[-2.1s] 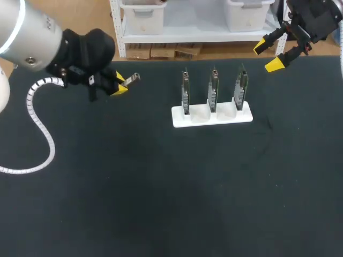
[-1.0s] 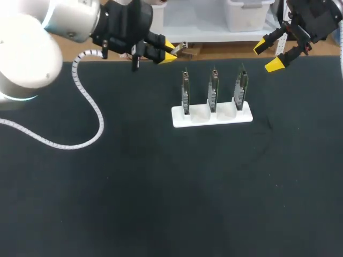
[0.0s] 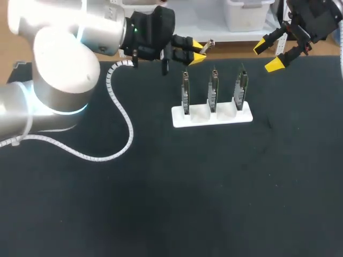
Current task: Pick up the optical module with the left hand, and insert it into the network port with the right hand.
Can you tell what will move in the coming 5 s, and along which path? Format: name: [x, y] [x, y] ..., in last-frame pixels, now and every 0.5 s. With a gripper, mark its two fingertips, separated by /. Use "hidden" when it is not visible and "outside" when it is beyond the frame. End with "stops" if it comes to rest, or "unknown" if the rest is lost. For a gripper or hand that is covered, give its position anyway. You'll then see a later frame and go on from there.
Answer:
silver optical module: [207, 47] [219, 42] [230, 39] [248, 36] [255, 38] [255, 37] [253, 39] [252, 41] [251, 43] [250, 48] [249, 52]
robot's left gripper: [203, 52]/[203, 56] [215, 45]/[215, 49] [228, 43]/[228, 48] [245, 41]/[245, 46] [252, 43]/[252, 47] [252, 43]/[252, 47] [246, 44]/[246, 48] [243, 48]/[244, 51] [248, 51]/[250, 55] [244, 60]/[245, 63] [246, 63]/[247, 66]

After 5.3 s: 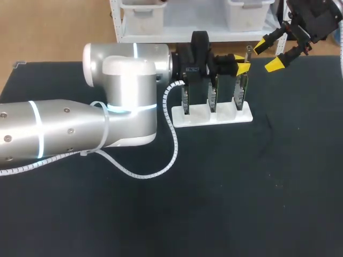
robot's left gripper: [246, 63]/[248, 66] [247, 60]/[249, 63] [248, 60]/[249, 63] [247, 59]/[249, 62] [247, 59]/[249, 62] [247, 59]/[249, 62] [247, 59]/[249, 62] [247, 59]/[249, 62] [247, 58]/[249, 63] [242, 48]/[250, 71] [232, 48]/[240, 72]
robot's right gripper: [266, 68]/[255, 52] [266, 68]/[255, 52] [266, 68]/[255, 52] [266, 68]/[255, 52] [262, 60]/[252, 41] [254, 57]/[243, 38] [252, 55]/[242, 36] [247, 49]/[244, 43] [246, 48]/[245, 45] stops

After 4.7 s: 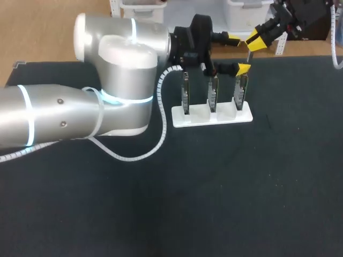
silver optical module: [250, 53] [250, 55] [249, 56] [247, 57] [246, 57] [246, 58] [245, 60] [245, 60] [244, 62] stops
robot's left gripper: [239, 43]/[247, 67] [232, 50]/[240, 74] [229, 51]/[237, 73] stops
robot's right gripper: [249, 47]/[247, 45] [248, 49]/[247, 46] [248, 50]/[246, 47] [246, 52]/[244, 49] [245, 51]/[243, 49] [245, 52]/[243, 49] [245, 55]/[243, 52] [243, 55]/[241, 52] [243, 56]/[241, 54] stops

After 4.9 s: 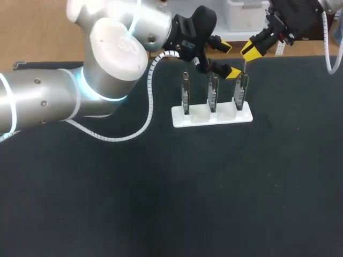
silver optical module: [245, 63] [245, 64] [245, 65] [244, 67] [244, 68] [244, 71] [243, 74] stops
robot's right gripper: [245, 58]/[243, 55] [244, 58]/[242, 55] [244, 60]/[242, 57] [244, 62]/[242, 59] [244, 63]/[242, 60] [244, 65]/[242, 63] [247, 66]/[240, 54] [261, 64]/[254, 48] [260, 58]/[258, 53] [254, 58]/[254, 57] [247, 61]/[247, 61]

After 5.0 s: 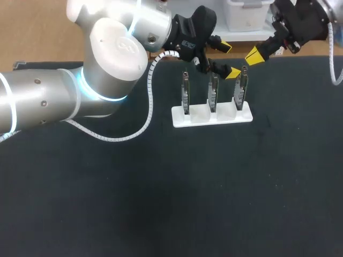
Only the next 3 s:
robot's right gripper: [247, 61]/[247, 61] [244, 62]/[244, 62] [243, 65]/[243, 65] [243, 67]/[243, 67] [242, 68]/[242, 68] [244, 57]/[244, 57] [255, 48]/[255, 48]

